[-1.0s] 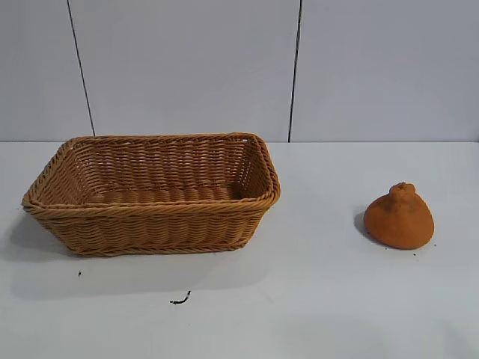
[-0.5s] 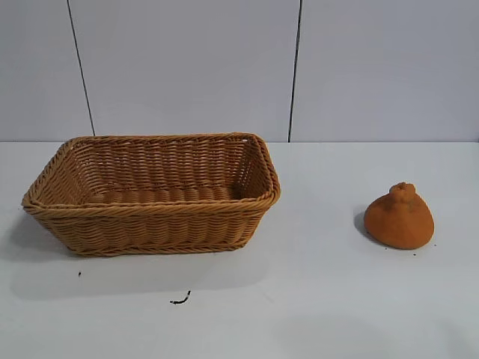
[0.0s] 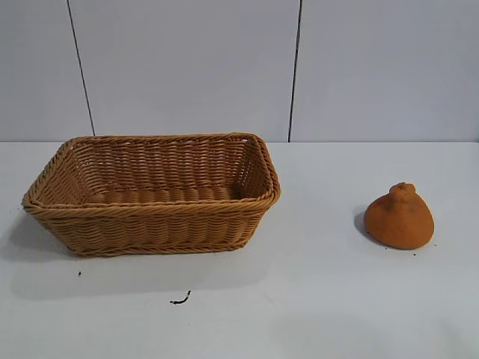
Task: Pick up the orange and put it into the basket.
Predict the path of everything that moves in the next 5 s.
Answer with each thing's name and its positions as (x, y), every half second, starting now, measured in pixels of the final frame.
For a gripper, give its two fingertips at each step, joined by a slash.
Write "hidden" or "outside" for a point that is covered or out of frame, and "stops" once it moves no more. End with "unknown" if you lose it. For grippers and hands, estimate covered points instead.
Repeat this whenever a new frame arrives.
orange with knobbed top: (399, 217) (399, 217) (399, 217) (399, 217) (401, 213) (407, 173) (399, 67) (256, 57) (174, 142) (182, 184) (186, 203)
black robot gripper: outside outside outside (394, 183)/(473, 194) (392, 221)/(453, 225) (413, 180)/(431, 170) (402, 73)/(423, 64) (261, 65)/(280, 53) (178, 150)/(194, 141) (159, 156)/(210, 153) (183, 120)/(252, 117)

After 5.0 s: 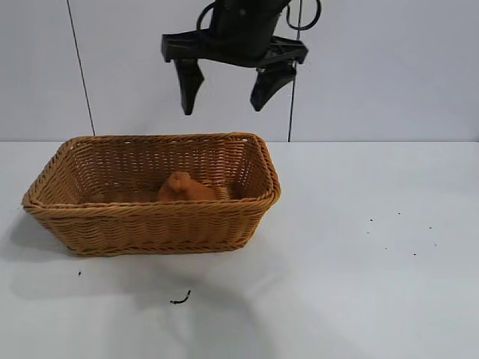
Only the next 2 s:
black robot gripper: (188, 114)/(257, 111) (317, 112)/(385, 111) (410, 116)/(473, 119) (464, 130)/(478, 133) outside

